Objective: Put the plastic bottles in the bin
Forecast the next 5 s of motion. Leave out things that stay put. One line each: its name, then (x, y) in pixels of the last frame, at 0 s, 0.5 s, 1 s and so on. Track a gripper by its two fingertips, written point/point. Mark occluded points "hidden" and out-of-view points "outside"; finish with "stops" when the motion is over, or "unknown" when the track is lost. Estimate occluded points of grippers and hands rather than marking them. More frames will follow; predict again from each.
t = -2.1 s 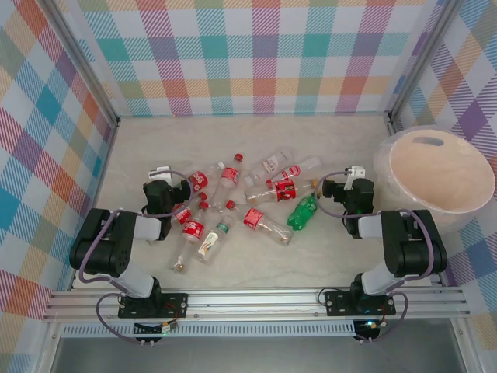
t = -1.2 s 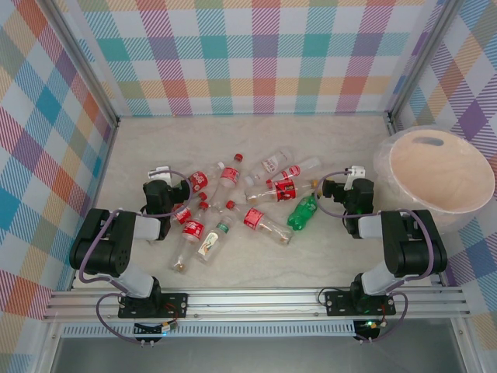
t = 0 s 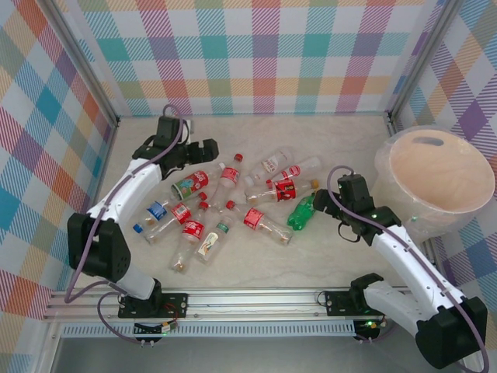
green bottle with yellow cap: (304, 211) (304, 211) (305, 211) (314, 201) (345, 155) (417, 142) (423, 161) (400, 168) (356, 153) (358, 151) (356, 163)
beige bin with plastic liner: (429, 185) (429, 185) (429, 185) (429, 185) (429, 185) (429, 185) (429, 185) (418, 181) (378, 164) (366, 162) (366, 162)
robot's left gripper: (188, 154)/(213, 150) (193, 158)/(219, 156) (193, 156)/(221, 159) (193, 156)/(221, 159) (197, 158)/(224, 160) (199, 158)/(225, 161) (200, 159)/(226, 162) (200, 159)/(226, 162) (199, 159)/(226, 162) (190, 160)/(218, 164) (144, 173)/(174, 172)
robot's right gripper: (320, 198)/(343, 207) (303, 211)/(324, 220) (295, 210)/(315, 219) (303, 211)/(317, 216) (331, 152)/(348, 154) (410, 145)/(428, 152) (411, 166)/(424, 175) (387, 171)/(398, 179) (336, 160)/(347, 166) (350, 155)/(362, 160) (344, 161)/(363, 168)

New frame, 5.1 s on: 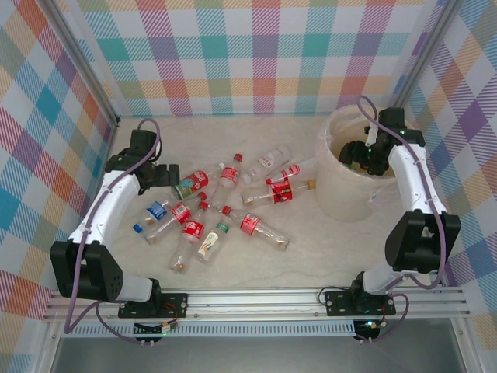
bottle with red and green label: (196, 181) (196, 181) (196, 181) (196, 181) (199, 169) (202, 157) (215, 155) (233, 163) (235, 163) (236, 163) (294, 138)
robot's left gripper: (142, 178)/(172, 177) (151, 181)/(179, 182) (178, 171)/(203, 177) (184, 177)/(206, 183) (190, 174)/(204, 178) (192, 158)/(205, 161) (210, 151)/(222, 151) (232, 161)/(240, 160) (233, 161)/(241, 161) (231, 161)/(241, 160) (178, 140)/(199, 135)
robot's right gripper: (344, 160)/(364, 167) (354, 145)/(379, 153) (338, 155)/(360, 161) (330, 181)/(348, 188) (335, 160)/(354, 165) (320, 159)/(337, 162) (264, 151)/(282, 151) (241, 144)/(258, 145) (237, 139)/(249, 142) (238, 138)/(247, 140) (266, 103)/(278, 103)

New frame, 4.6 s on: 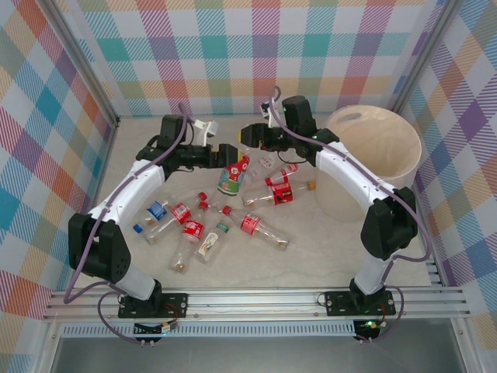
bottle with red and green label: (236, 163) (308, 132) (362, 124) (374, 145) (367, 159) (359, 167) hidden hidden hidden hidden hidden
clear bottle with blue label: (155, 213) (155, 213) (155, 213) (155, 213) (155, 213) (154, 214) (154, 214) (154, 209) (153, 196) (184, 178) (216, 168)
robot's left gripper: (226, 158)/(240, 156) (170, 148)/(194, 142) (144, 175)/(174, 179) (145, 187)/(172, 193) (145, 192)/(168, 198) (148, 200)/(171, 206) (151, 206)/(172, 212) (152, 201)/(169, 205) (152, 189)/(167, 191) (177, 155)/(192, 154) (210, 153)/(218, 147)
robot's right gripper: (239, 138)/(248, 140) (290, 91)/(303, 92) (387, 96)/(405, 100) (386, 120)/(401, 124) (372, 141)/(385, 145) (364, 145)/(385, 152) (368, 127)/(392, 135) (357, 127)/(379, 132) (342, 140)/(362, 140) (267, 177)/(281, 166) (238, 183)/(250, 171)

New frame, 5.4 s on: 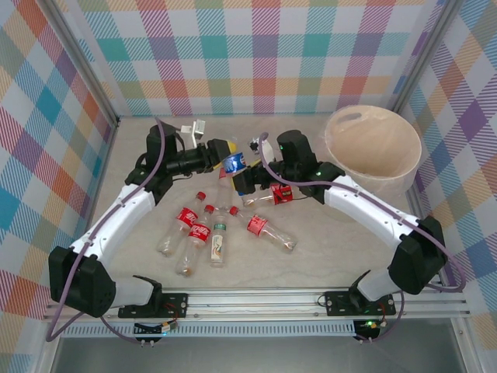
clear bottle with blue label: (235, 166) (240, 166) (260, 146) (342, 124) (376, 140) (365, 157) (358, 166) (353, 170) hidden hidden hidden
cola bottle with red cap: (181, 225) (181, 225) (181, 225) (181, 225) (181, 225) (181, 225) (181, 225) (181, 225) (180, 225) (181, 214) (191, 195)
robot's left gripper: (230, 156)/(235, 150) (235, 157)/(241, 150) (214, 143)/(229, 136) (173, 175)/(201, 174) (158, 196)/(186, 203) (163, 207)/(188, 214) (165, 209)/(189, 216) (171, 213)/(194, 219) (174, 217)/(194, 223) (177, 217)/(190, 221) (184, 187)/(197, 190)
robot's right gripper: (231, 181)/(246, 170) (233, 176)/(244, 169) (253, 155)/(266, 148) (350, 125)/(369, 126) (365, 144)/(381, 146) (354, 167)/(369, 170) (347, 167)/(372, 172) (348, 142)/(377, 147) (330, 143)/(351, 144) (328, 158)/(348, 159) (313, 170)/(330, 170)

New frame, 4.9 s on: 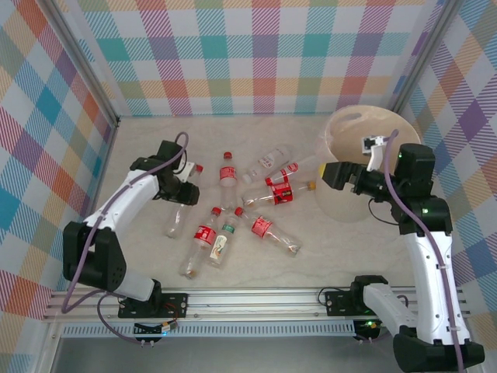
cola bottle with red cap: (183, 203) (223, 164) (236, 173) (241, 175) (254, 159) (283, 134) (352, 115) (365, 137) (355, 157) (351, 161) (351, 161)
robot's left gripper: (179, 197)/(193, 200) (219, 160)/(229, 165) (236, 168)/(244, 174) (239, 169)/(247, 175) (237, 168)/(250, 177) (235, 168)/(250, 180) (232, 173)/(249, 183) (226, 175)/(246, 185) (221, 177)/(242, 186) (220, 179)/(241, 188) (215, 177)/(238, 186)
robot's right gripper: (320, 168)/(338, 169) (276, 168)/(294, 162) (244, 158)/(263, 155) (236, 155)/(249, 153) (238, 155)/(248, 154) (290, 105)/(303, 102) (374, 84)/(391, 84) (373, 116)/(387, 117) (354, 144)/(367, 145) (345, 146)/(365, 150) (349, 136)/(379, 140)

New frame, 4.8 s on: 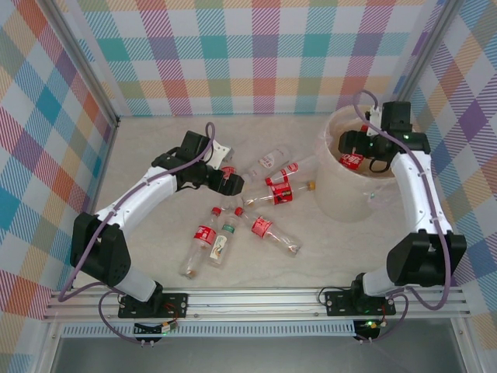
cola bottle with red cap: (201, 244) (201, 244) (201, 244) (201, 243) (202, 239) (203, 226) (219, 188) (234, 179) (239, 181) stops
robot's left gripper: (219, 177)/(241, 186) (197, 181)/(223, 189) (183, 225)/(207, 227) (193, 233)/(213, 234) (197, 233)/(214, 235) (198, 218)/(213, 221) (217, 174)/(230, 178) (231, 171)/(241, 176) (239, 172)/(247, 178) stops
robot's right gripper: (344, 145)/(369, 149) (350, 134)/(380, 139) (336, 151)/(361, 154) (343, 152)/(370, 154) (343, 151)/(370, 154) (343, 153)/(371, 156) (325, 152)/(349, 152) (262, 165)/(286, 159) (243, 159)/(263, 156) (243, 155)/(254, 154) (245, 155)/(252, 154)

